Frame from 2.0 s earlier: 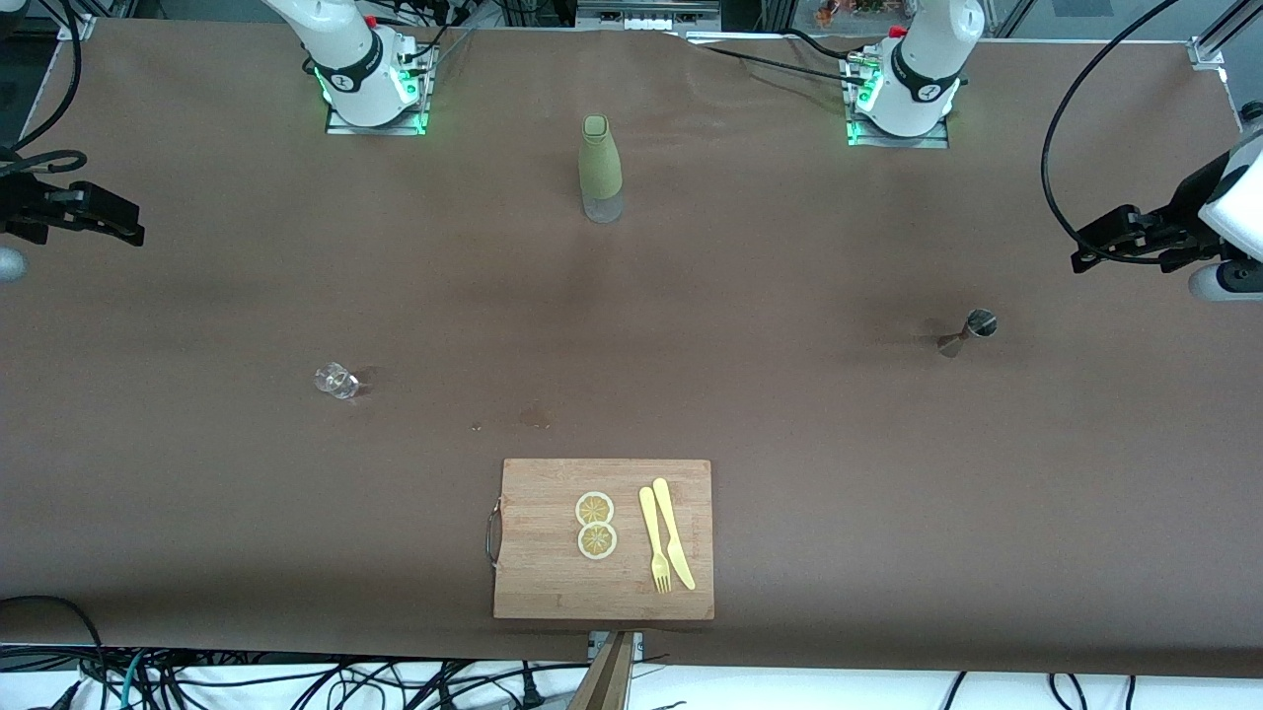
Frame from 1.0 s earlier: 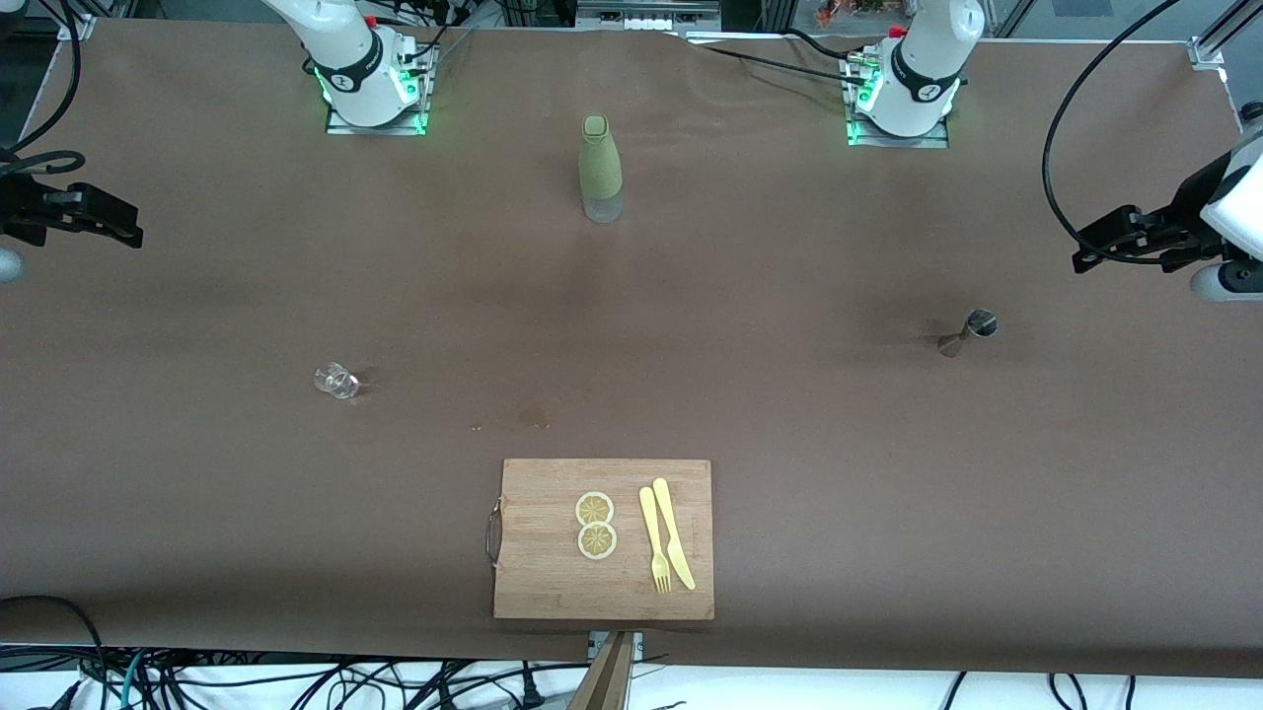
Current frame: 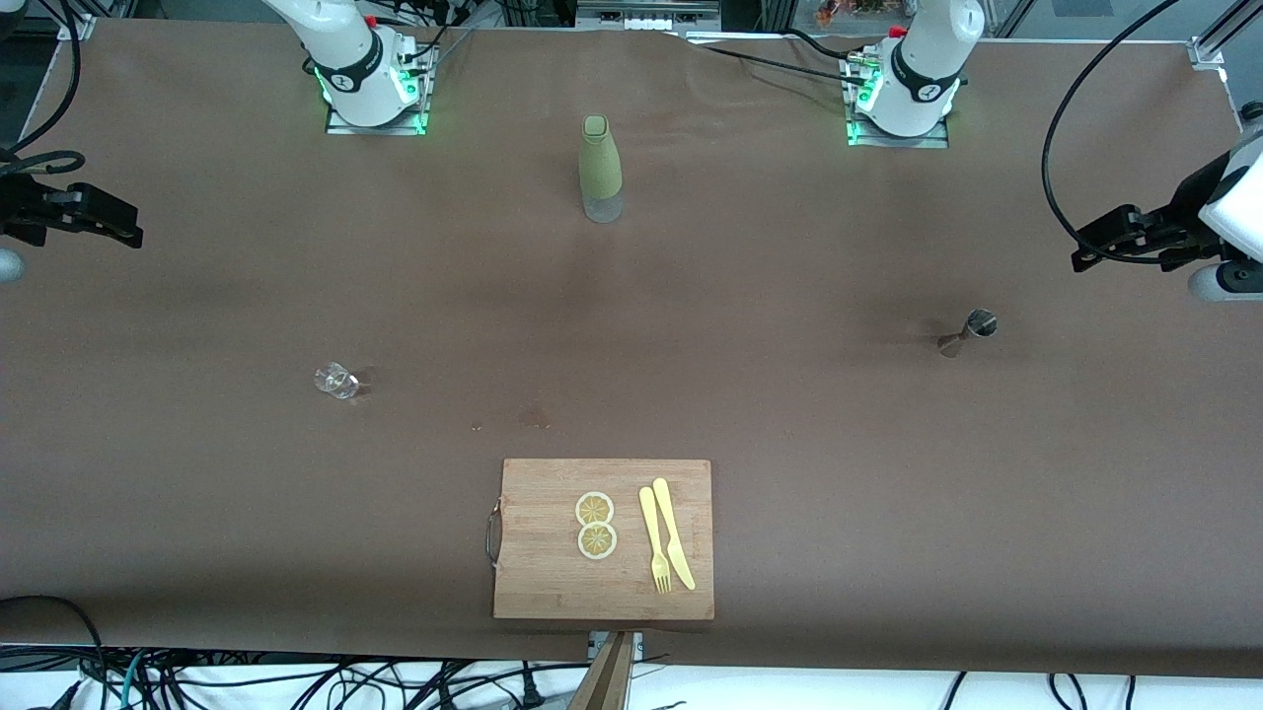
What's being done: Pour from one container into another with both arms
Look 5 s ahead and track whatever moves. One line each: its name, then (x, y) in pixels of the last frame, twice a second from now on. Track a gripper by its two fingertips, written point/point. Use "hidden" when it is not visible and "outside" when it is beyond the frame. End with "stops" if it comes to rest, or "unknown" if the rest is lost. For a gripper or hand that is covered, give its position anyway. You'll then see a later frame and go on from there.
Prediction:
robot's left gripper: (1077, 263)/(1158, 262) (1077, 263)/(1157, 262) (1076, 264)/(1156, 263) (1075, 265)/(1154, 264) (1074, 266)/(1154, 264) (1074, 266)/(1154, 264) (1076, 266)/(1156, 265) (1144, 263)/(1224, 274) (1171, 272)/(1232, 307) (1159, 309)/(1188, 359) (1089, 335)/(1094, 390)
robot's right gripper: (45, 237)/(134, 239) (45, 237)/(134, 239) (45, 237)/(134, 239) (45, 237)/(134, 239) (45, 237)/(134, 239) (45, 237)/(134, 239) (45, 237)/(134, 239) (50, 242)/(138, 243) (89, 276)/(171, 276) (95, 301)/(171, 280) (121, 351)/(175, 306)

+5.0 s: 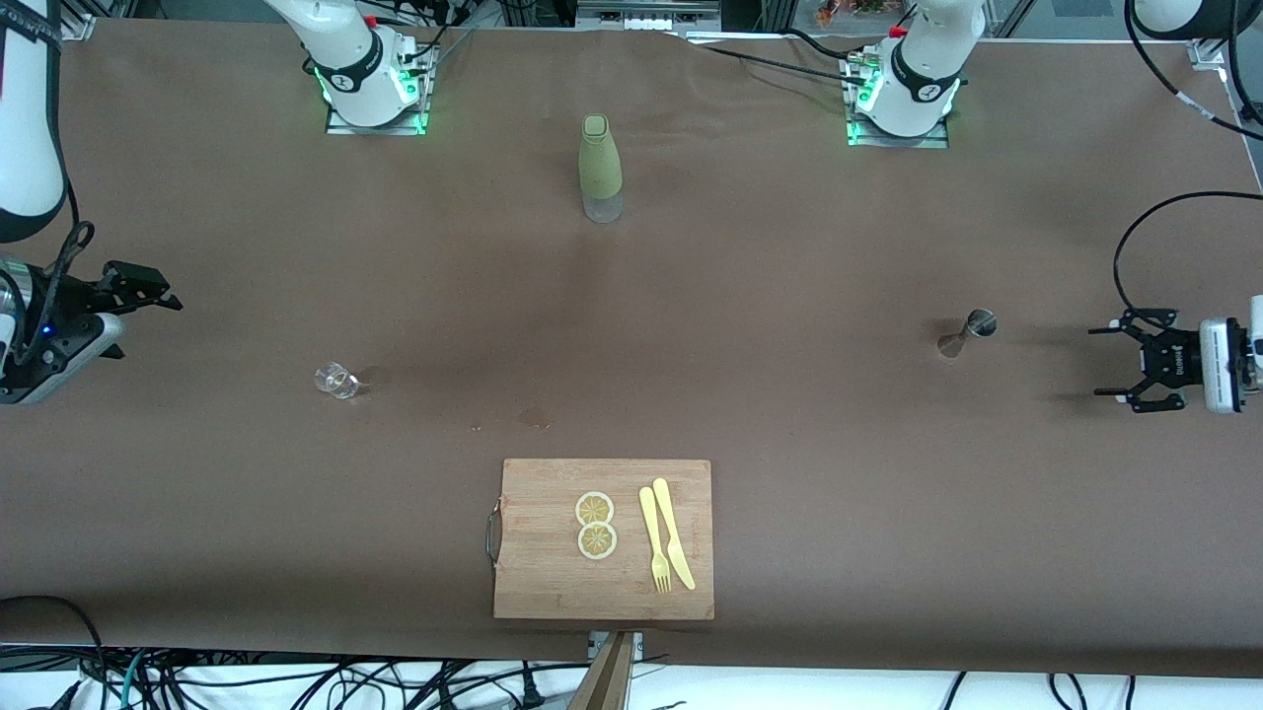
robot's left gripper: (1089, 335)/(1095, 390) (1033, 333)/(1032, 385) (999, 324)/(993, 371) (969, 310)/(959, 356) (966, 308)/(955, 351) (964, 313)/(956, 354) (957, 321)/(953, 345) stops
robot's right gripper: (120, 350)/(174, 306) (183, 376)/(218, 324) (258, 394)/(277, 341) (278, 400)/(291, 347) (297, 407)/(309, 356) (319, 405)/(327, 353) (328, 406)/(337, 356) (341, 409)/(349, 359) (347, 408)/(355, 358) (356, 408)/(364, 359) (363, 403)/(369, 366)

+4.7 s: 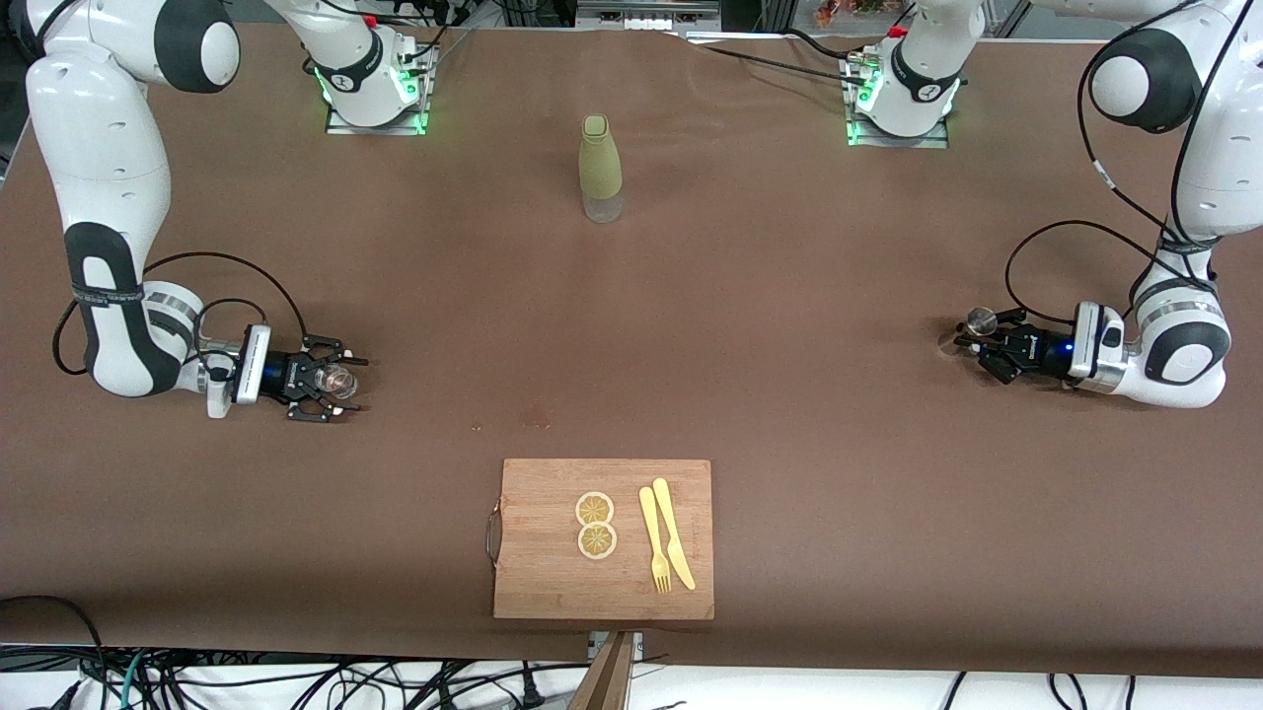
small clear glass: (339, 381) (341, 381) (346, 387) (363, 396) (405, 402) (466, 406) (499, 404) (504, 406) (513, 401) (522, 395) (525, 393)
metal jigger: (967, 333) (967, 333) (954, 350) (850, 376) (722, 381) (620, 379) (570, 377) (558, 380) stops
robot's left gripper: (957, 329)/(955, 340) (958, 329)/(956, 340) (961, 342)/(959, 353) (849, 376)/(846, 388) (711, 380)/(709, 392) (627, 373)/(626, 385) (579, 367)/(580, 379) (567, 370)/(568, 382) stops
robot's right gripper: (360, 406)/(367, 363) (366, 399)/(371, 371) (375, 397)/(378, 378) (396, 408)/(398, 393) (442, 411)/(442, 396) (499, 412)/(498, 396) (531, 409)/(530, 393) (531, 412)/(530, 395) (541, 400)/(540, 384) stops

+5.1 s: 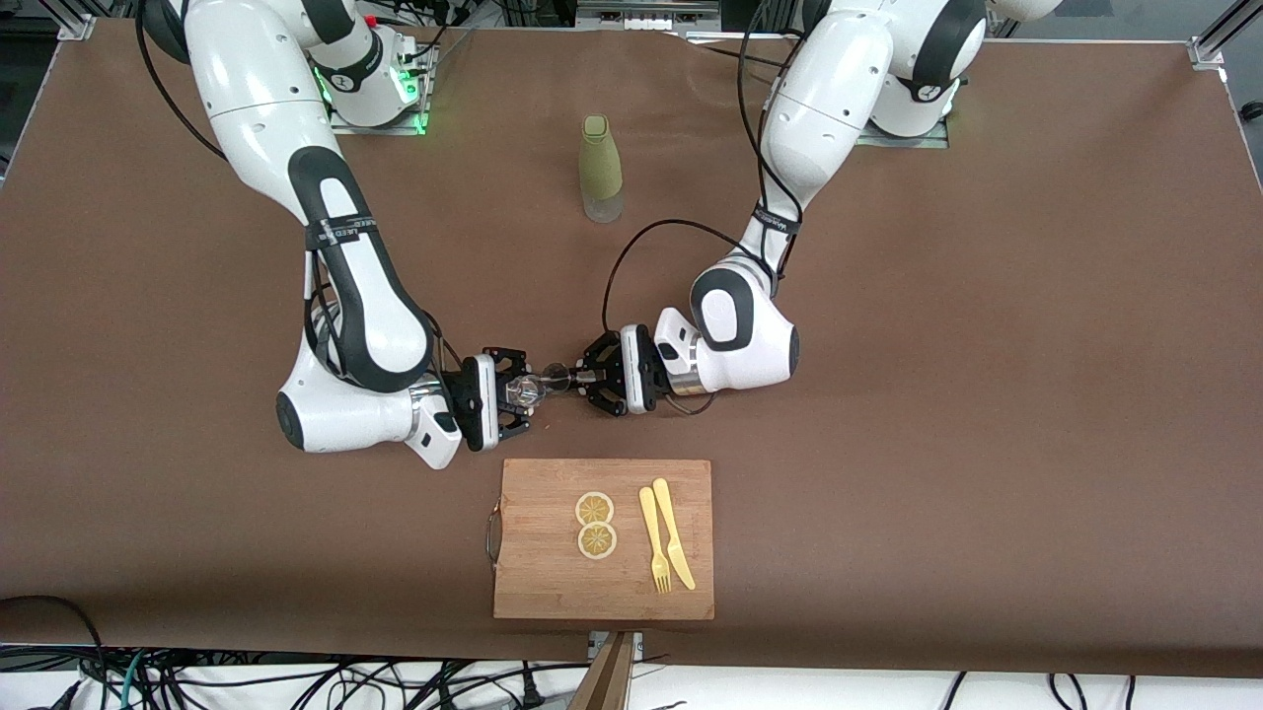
small clear glass: (525, 392) (529, 390) (533, 388) (537, 386) (541, 384) (539, 383) (494, 386) (450, 390) (406, 393) (367, 394) (347, 396)
metal jigger: (556, 381) (556, 381) (556, 381) (556, 381) (556, 381) (560, 381) (606, 381) (652, 382) (720, 383) (851, 384) (945, 391)
robot's left gripper: (565, 373)/(566, 385) (565, 374)/(566, 386) (565, 374)/(566, 386) (565, 374)/(566, 386) (565, 374)/(566, 386) (565, 374)/(566, 386) (566, 373)/(567, 385) (607, 380)/(606, 393) (725, 372)/(722, 384) (875, 373)/(872, 384) (938, 388)/(938, 399)
robot's right gripper: (545, 394)/(544, 378) (546, 392)/(545, 376) (543, 391)/(544, 375) (540, 388)/(541, 373) (542, 384)/(543, 369) (540, 384)/(541, 368) (539, 389)/(537, 373) (489, 403)/(487, 386) (437, 393)/(433, 377) (396, 395)/(393, 380) (377, 406)/(376, 390)

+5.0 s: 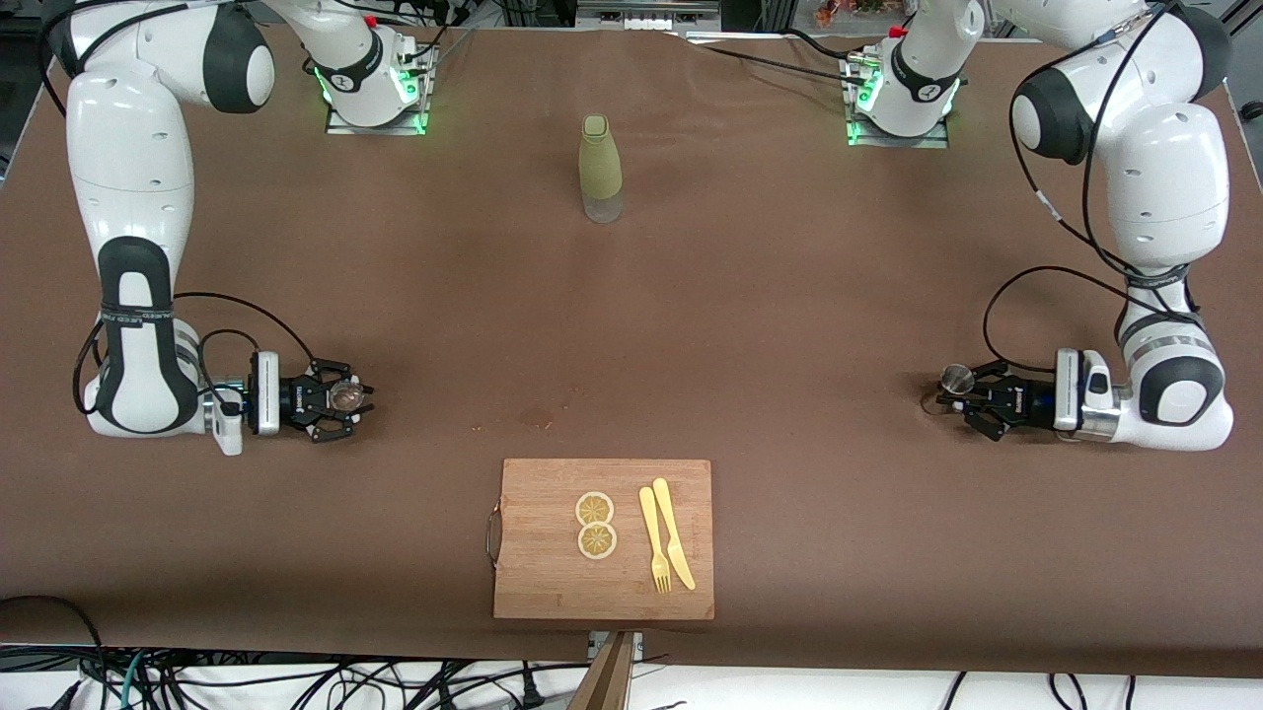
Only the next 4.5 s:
robot's left gripper: (938, 388)/(937, 399) (948, 394)/(948, 405) (956, 396)/(958, 417) (1007, 400)/(1018, 452) (1107, 397)/(1123, 455) (1185, 358)/(1208, 427) (1196, 302)/(1252, 373) (1171, 277)/(1254, 324) (1126, 253)/(1208, 272) (1112, 245)/(1193, 253)
robot's right gripper: (377, 406)/(376, 390) (369, 416)/(368, 381) (304, 432)/(309, 381) (229, 447)/(243, 391) (190, 418)/(220, 365) (180, 356)/(240, 328) (113, 280)/(191, 269) (59, 254)/(146, 246) (72, 246)/(158, 247) (82, 250)/(167, 250)

